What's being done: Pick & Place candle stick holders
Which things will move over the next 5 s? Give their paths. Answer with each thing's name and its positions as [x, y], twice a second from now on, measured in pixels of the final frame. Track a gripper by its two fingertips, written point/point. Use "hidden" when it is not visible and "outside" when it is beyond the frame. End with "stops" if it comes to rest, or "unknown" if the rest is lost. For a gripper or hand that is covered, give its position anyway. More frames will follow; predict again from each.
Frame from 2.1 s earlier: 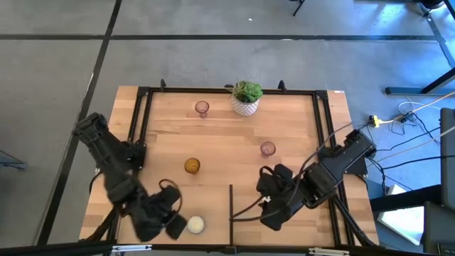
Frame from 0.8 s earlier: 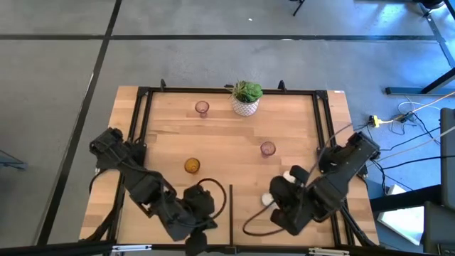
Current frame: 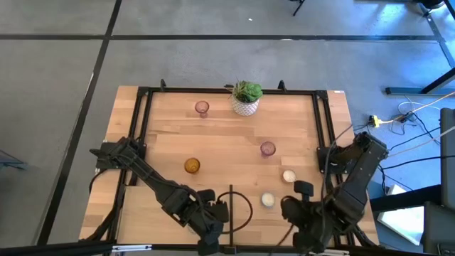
white candle in patterned holder: [196, 225] [196, 225] [191, 226] [187, 226] [183, 226] hidden hidden hidden hidden hidden hidden
robot's left gripper: [219, 226]/[219, 226] [216, 228]/[216, 228] [210, 224]/[210, 224] [208, 229]/[208, 229] [196, 230]/[196, 230] [180, 229]/[180, 229] [177, 228]/[177, 228] [172, 227]/[172, 227] [167, 228]/[167, 228] [160, 230]/[160, 230] [187, 225]/[187, 225]
robot's right gripper: [286, 214]/[286, 214] [266, 217]/[266, 216] [267, 216]/[267, 216] stops

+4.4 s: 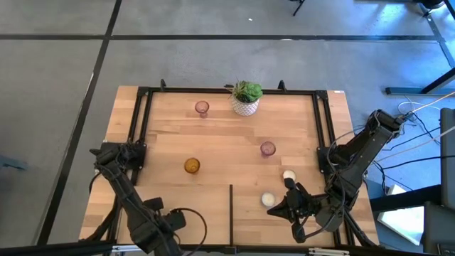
robot's left gripper: [161, 230]/[161, 230] [181, 228]/[181, 228] [197, 195]/[197, 195] [176, 209]/[176, 209] [168, 219]/[168, 219] [163, 227]/[163, 227] [146, 224]/[146, 224] [137, 235]/[137, 235] [125, 240]/[125, 240] [124, 233]/[124, 233] [125, 229]/[125, 229]
robot's right gripper: [267, 213]/[267, 213] [267, 213]/[267, 213] [266, 210]/[266, 210] [251, 190]/[251, 189] [243, 172]/[243, 172] [241, 169]/[242, 169] [241, 169]/[242, 169] [241, 167]/[241, 167] [240, 163]/[240, 162] stops

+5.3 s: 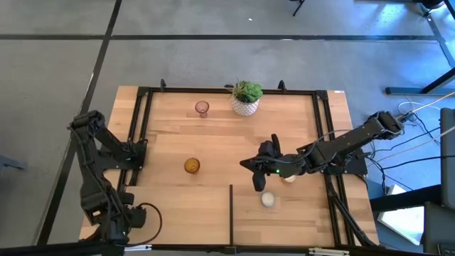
robot's left gripper: [124, 232]/[124, 232] [157, 206]/[157, 206] [179, 172]/[179, 172] [205, 167]/[205, 167] [221, 135]/[221, 135] [231, 138]/[231, 138] [237, 135]/[237, 135] [232, 126]/[232, 126] [229, 133]/[229, 133] [228, 140]/[228, 140] [226, 140]/[226, 140]
robot's right gripper: [240, 163]/[240, 163] [242, 165]/[242, 165] [249, 167]/[249, 167] [265, 161]/[265, 161] [271, 160]/[271, 160] [273, 165]/[273, 165] [278, 165]/[278, 165] [286, 154]/[286, 154] [290, 160]/[290, 160] [286, 151]/[286, 151] [286, 147]/[286, 147]

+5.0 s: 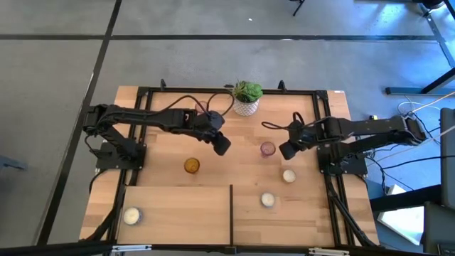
robot's left gripper: [225, 139]/[225, 139] [225, 140]/[225, 140] [224, 141]/[224, 141] [223, 145]/[223, 145] [223, 147]/[223, 147] [220, 151]/[220, 151] [220, 151]/[220, 151] [219, 151]/[219, 151] [219, 151]/[219, 151] [218, 151]/[218, 151] [212, 150]/[212, 150]
robot's right gripper: [286, 146]/[286, 146] [283, 149]/[283, 149] [286, 152]/[287, 151] [288, 154]/[289, 153] [282, 152]/[289, 150] [272, 153]/[281, 151] [268, 147]/[277, 145] [264, 150]/[273, 148] [265, 151]/[271, 149] [268, 151]/[269, 151] [267, 142]/[268, 141]

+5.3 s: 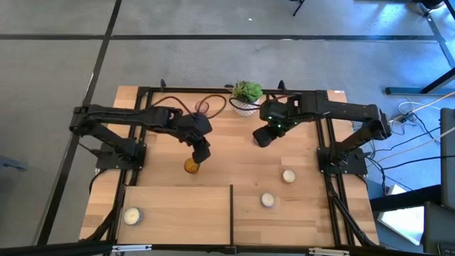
pink glass candlestick holder: [260, 139] [256, 149] [235, 173] [233, 188] [230, 196] [229, 198] [227, 195] stops
robot's left gripper: [209, 145]/[209, 145] [202, 143]/[202, 143] [196, 138]/[196, 138] [184, 144]/[184, 144] [192, 161]/[192, 161] [192, 164]/[192, 164] [191, 165]/[192, 165] [192, 165]/[192, 165] [192, 165]/[192, 165] [192, 164]/[192, 164] [182, 156]/[182, 156]
robot's right gripper: [264, 137]/[265, 136] [260, 146]/[260, 146] [238, 170]/[239, 169] [239, 186]/[240, 185] [231, 188]/[231, 187] [230, 193]/[230, 192] [230, 190]/[230, 189] stops

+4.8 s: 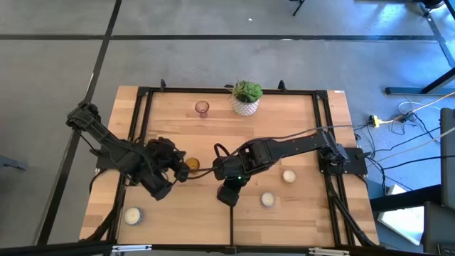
robot's left gripper: [185, 153]/[185, 153] [170, 175]/[170, 175] [194, 203]/[194, 203] [198, 203]/[198, 203] [197, 201]/[196, 201] [197, 199]/[197, 199] [196, 196]/[196, 196] stops

